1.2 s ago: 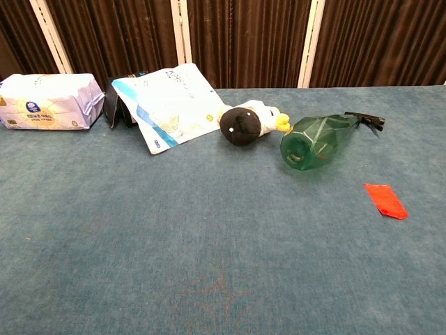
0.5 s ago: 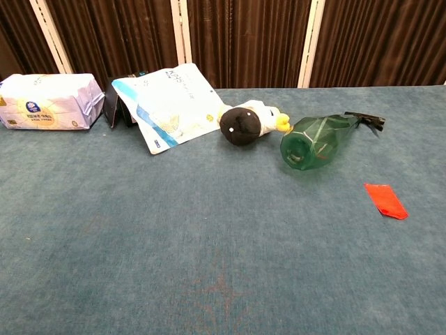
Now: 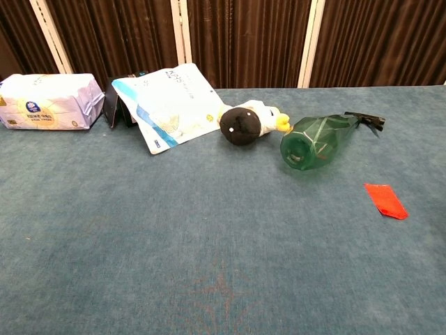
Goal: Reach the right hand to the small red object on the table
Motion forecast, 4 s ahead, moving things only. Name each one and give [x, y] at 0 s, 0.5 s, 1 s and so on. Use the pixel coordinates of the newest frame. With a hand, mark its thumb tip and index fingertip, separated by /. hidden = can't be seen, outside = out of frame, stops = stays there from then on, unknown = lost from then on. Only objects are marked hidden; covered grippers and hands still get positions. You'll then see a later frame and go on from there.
red tape strip: [386, 201] [386, 201] [386, 201] [386, 201] [386, 200] [387, 199] [388, 194] [403, 146] [425, 84]
five-fingered robot hand: outside [421, 216]/[431, 203] [397, 217]/[405, 204] [384, 216]/[393, 208] [383, 210]/[395, 208] [385, 208]/[401, 214] [389, 198]/[405, 207] [413, 143]/[425, 152] [440, 81]/[445, 89]

